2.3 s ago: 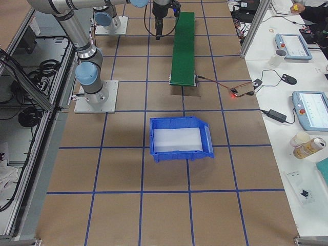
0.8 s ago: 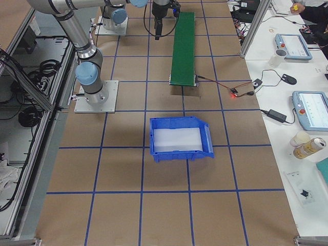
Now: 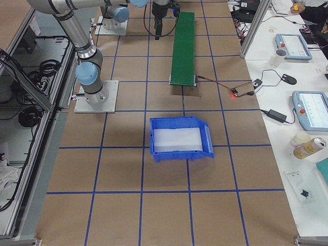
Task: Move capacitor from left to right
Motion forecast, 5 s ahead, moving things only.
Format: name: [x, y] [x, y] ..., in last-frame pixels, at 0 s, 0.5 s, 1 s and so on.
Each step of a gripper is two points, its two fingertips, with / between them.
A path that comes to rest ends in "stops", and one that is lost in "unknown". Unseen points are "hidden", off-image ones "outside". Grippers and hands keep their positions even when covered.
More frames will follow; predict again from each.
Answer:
robot's left gripper: outside outside/[172, 1] outside/[171, 3] outside/[170, 3] outside/[170, 3] [170, 1]/[170, 3] outside outside [179, 5]/[179, 8] [183, 10]/[183, 12] [184, 12]/[184, 15]

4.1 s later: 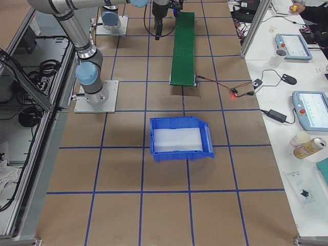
robot's left gripper: [180, 7]/[179, 10] [184, 11]/[183, 13] [184, 12]/[184, 15] [186, 13]/[186, 15] [189, 13]/[188, 16] [189, 9]/[189, 15] [182, 2]/[182, 9] outside/[174, 0] outside outside outside
robot's right gripper: [156, 30]/[157, 40] [156, 30]/[157, 40] [157, 30]/[158, 40] [157, 31]/[158, 41] [163, 34]/[163, 44] [180, 41]/[181, 51] [184, 54]/[185, 64] [188, 62]/[189, 72] [187, 62]/[188, 74] stops

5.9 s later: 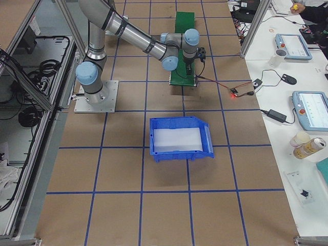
small dark cylindrical capacitor: hidden hidden hidden hidden hidden [188, 71] [190, 75] [193, 79] [195, 89] [194, 116] [188, 133]
robot's right gripper: [187, 63]/[188, 75] [187, 63]/[188, 74] [187, 61]/[187, 73] [186, 60]/[186, 71] [186, 59]/[186, 71] [186, 61]/[186, 72] [186, 69]/[186, 74] [190, 70]/[191, 74] [194, 87]/[197, 91] [191, 117]/[195, 120] [185, 138]/[189, 142]

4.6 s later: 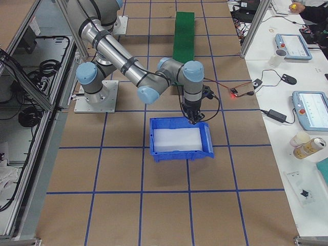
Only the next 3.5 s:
small dark cylindrical capacitor: [193, 122] [187, 136] [184, 142] stops
robot's right gripper: [190, 121]/[194, 125] [184, 140]/[188, 143] [181, 134]/[191, 143] [178, 100]/[189, 111] [176, 55]/[182, 67] [173, 35]/[177, 45] [173, 33]/[176, 42] [173, 32]/[175, 42]

